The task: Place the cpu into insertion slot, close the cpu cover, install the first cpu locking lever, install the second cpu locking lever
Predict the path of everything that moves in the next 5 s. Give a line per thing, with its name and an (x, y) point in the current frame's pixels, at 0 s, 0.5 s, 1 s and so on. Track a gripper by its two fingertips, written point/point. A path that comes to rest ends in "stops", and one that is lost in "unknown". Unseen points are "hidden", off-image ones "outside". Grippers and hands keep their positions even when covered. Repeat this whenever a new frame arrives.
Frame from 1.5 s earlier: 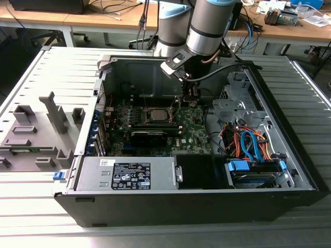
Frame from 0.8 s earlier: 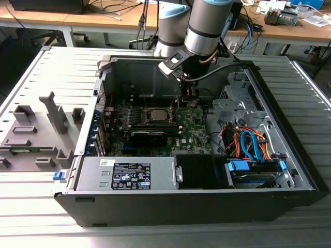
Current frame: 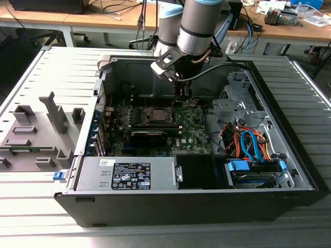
gripper: (176, 106)/(176, 106) (176, 106)/(176, 106) (176, 106)/(176, 106) (175, 106)/(175, 106) (174, 107)/(174, 107) (173, 107)/(173, 107) (171, 111)/(171, 110) stops

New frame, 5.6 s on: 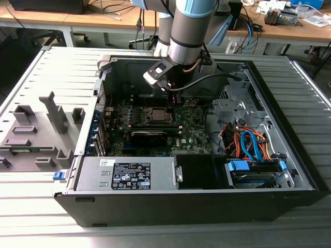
metal CPU socket cover: (168, 106) (167, 107) (166, 107) (165, 107) (164, 108) (163, 108) (162, 109) (161, 110) (161, 110) stops
gripper: (170, 112)/(170, 112) (168, 112)/(168, 112) (168, 112)/(168, 112) (167, 113)/(167, 113) (165, 113)/(165, 113) (164, 113)/(164, 113) (162, 113)/(162, 113) (161, 113)/(161, 113) (160, 114)/(160, 114) (158, 114)/(158, 114) (157, 114)/(157, 114)

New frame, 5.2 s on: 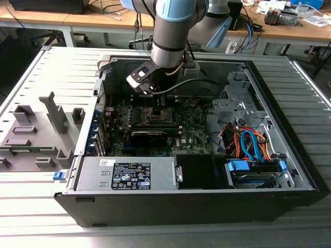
gripper: (156, 115)/(156, 114) (156, 115)/(156, 115) (155, 115)/(155, 115) (154, 116)/(154, 116) (154, 116)/(154, 116) (154, 117)/(154, 116) (154, 116)/(154, 116) (156, 116)/(156, 116) (160, 116)/(160, 115) (162, 115)/(162, 115) (164, 114)/(164, 113)

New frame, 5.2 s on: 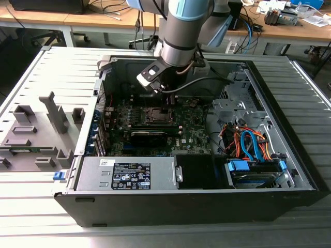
gripper: (164, 113)/(164, 113) (165, 110)/(165, 110) (165, 108)/(165, 108) (165, 107)/(165, 106) (165, 105)/(165, 105) (165, 102)/(165, 102) (165, 101)/(165, 101) (165, 101)/(165, 101) (165, 101)/(165, 101) (166, 101)/(166, 101) (168, 102)/(168, 102)

